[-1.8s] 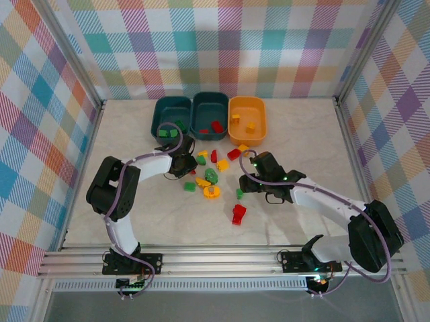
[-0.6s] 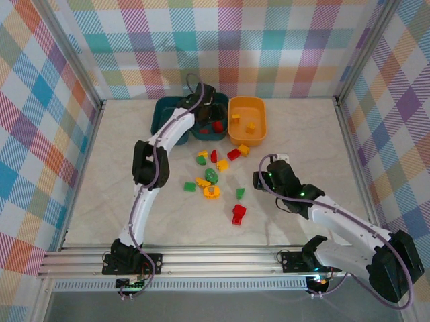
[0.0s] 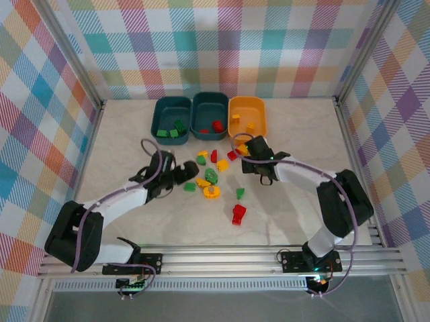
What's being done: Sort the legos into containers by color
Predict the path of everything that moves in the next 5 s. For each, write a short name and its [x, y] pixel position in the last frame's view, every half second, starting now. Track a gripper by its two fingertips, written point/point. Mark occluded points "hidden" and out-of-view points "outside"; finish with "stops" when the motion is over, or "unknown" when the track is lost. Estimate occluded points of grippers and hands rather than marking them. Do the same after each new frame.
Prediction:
yellow square brick: [243, 150] hidden hidden hidden hidden hidden hidden [251, 120] [251, 120] [251, 120] hidden
robot's left gripper: [179, 177]/[196, 168] [162, 186]/[179, 177] [159, 190]/[177, 181] [158, 189]/[177, 181] [159, 190]/[177, 181] [182, 192]/[201, 186] [201, 193]/[222, 192] [201, 192]/[221, 193] [204, 192]/[218, 194] [223, 171]/[237, 172] [239, 130]/[252, 131]
robot's right gripper: [248, 164]/[265, 162] [243, 151]/[256, 148] [239, 152]/[250, 147] [238, 154]/[245, 151] [239, 152]/[244, 150] [246, 118]/[252, 118] [247, 124]/[261, 124] [252, 161]/[270, 162] [260, 164]/[278, 166] [272, 164]/[290, 170] [278, 166]/[294, 174]

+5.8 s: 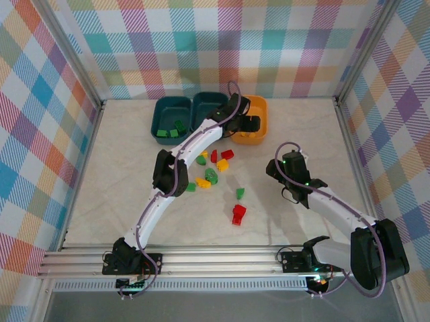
green sloped brick: [240, 193] [240, 193] hidden hidden hidden hidden hidden hidden hidden [241, 180] [241, 180]
robot's left gripper: [238, 123]/[255, 124] [234, 140]/[253, 144] [230, 202]/[247, 212] [226, 206]/[243, 216] [228, 205]/[239, 212] [232, 200]/[242, 206] [230, 200]/[241, 206] [230, 188]/[238, 192] [212, 113]/[220, 112] [213, 117]/[221, 115] [202, 122]/[214, 119]
robot's right gripper: [273, 165]/[289, 173] [275, 164]/[292, 173] [277, 166]/[294, 176] [274, 169]/[292, 179] [273, 169]/[291, 179] [272, 169]/[289, 179] [272, 169]/[289, 178] [272, 169]/[288, 178] [254, 164]/[269, 170] stops

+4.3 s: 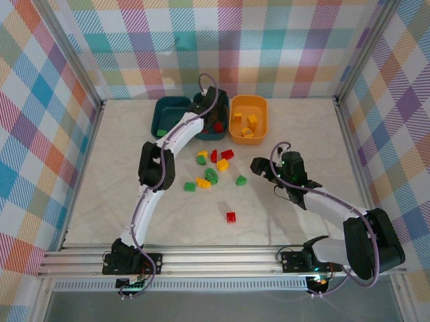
green sloped brick: [241, 180] [241, 180] [241, 180] hidden hidden hidden hidden [189, 125] [177, 127] hidden [171, 129]
robot's left gripper: [214, 114]/[222, 113] [206, 118]/[220, 116] [203, 122]/[216, 120] [232, 171]/[248, 176] [237, 175]/[249, 181] [238, 176]/[245, 180] [238, 166]/[244, 168] [179, 114]/[186, 111] [170, 123]/[182, 119] [173, 132]/[188, 126] [190, 160]/[204, 156]
robot's right gripper: [254, 162]/[269, 168] [254, 161]/[269, 167] [256, 162]/[271, 169] [274, 164]/[291, 176] [275, 166]/[292, 178] [274, 166]/[292, 179] [273, 166]/[291, 179] [251, 168]/[268, 174] stops

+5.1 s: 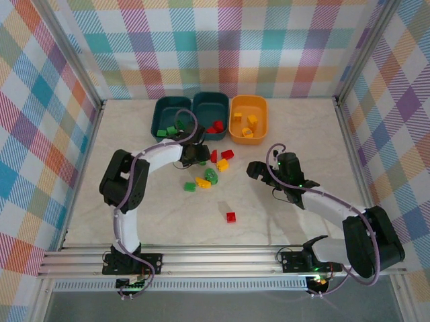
small green brick: [201, 160] [201, 160] hidden hidden [175, 126] [178, 128] [181, 129] stops
robot's left gripper: [192, 160]/[205, 157] [197, 158]/[204, 157] [196, 151]/[203, 149] [164, 129]/[169, 125] [170, 126]/[177, 122] [168, 125]/[184, 116] [174, 159]/[196, 153] [186, 156]/[206, 154] [197, 169]/[219, 176] [202, 169]/[219, 179] [205, 171]/[220, 179]
robot's right gripper: [250, 167]/[267, 173] [250, 167]/[267, 173] [250, 167]/[267, 173] [250, 167]/[267, 173] [250, 166]/[268, 173] [250, 167]/[268, 173] [251, 168]/[268, 174] [253, 165]/[271, 171] [256, 162]/[275, 170] stops

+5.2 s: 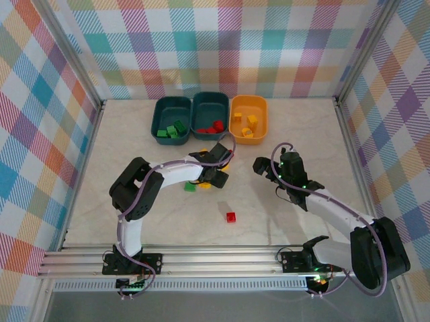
large rounded green piece: hidden hidden hidden hidden [173, 118] [180, 124] stops
robot's left gripper: [206, 172]/[220, 179] [208, 173]/[219, 179] [206, 170]/[216, 175] [194, 147]/[207, 149] [163, 113]/[174, 109] [167, 123]/[185, 117] [176, 179]/[198, 179] [180, 188]/[196, 190] [183, 185]/[192, 186] [163, 139]/[171, 137] [163, 126]/[171, 122]
robot's right gripper: [258, 162]/[277, 170] [258, 162]/[277, 169] [258, 162]/[277, 169] [258, 162]/[277, 170] [258, 162]/[277, 170] [258, 162]/[277, 170] [254, 166]/[273, 173] [252, 169]/[271, 176] stops

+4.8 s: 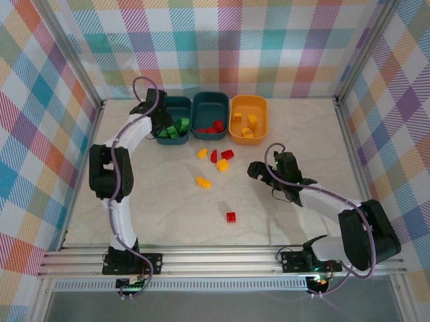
long yellow curved brick: [203, 182] [203, 182] [203, 182] hidden hidden [241, 110] stops
robot's left gripper: [159, 126]/[167, 122] [157, 134]/[176, 124] [149, 185]/[166, 171] [140, 193]/[156, 178] [149, 197]/[163, 181] [154, 200]/[168, 184] [158, 201]/[172, 185] [165, 203]/[180, 188] [164, 202]/[180, 187] [165, 202]/[182, 188] [166, 203]/[185, 191]
robot's right gripper: [251, 168]/[269, 175] [245, 168]/[262, 172] [201, 181]/[215, 173] [197, 187]/[202, 182] [210, 147]/[214, 144] [236, 119]/[248, 118] [217, 143]/[232, 138] [216, 172]/[230, 165] [216, 169]/[224, 165] [225, 140]/[234, 138] [242, 127]/[256, 126]

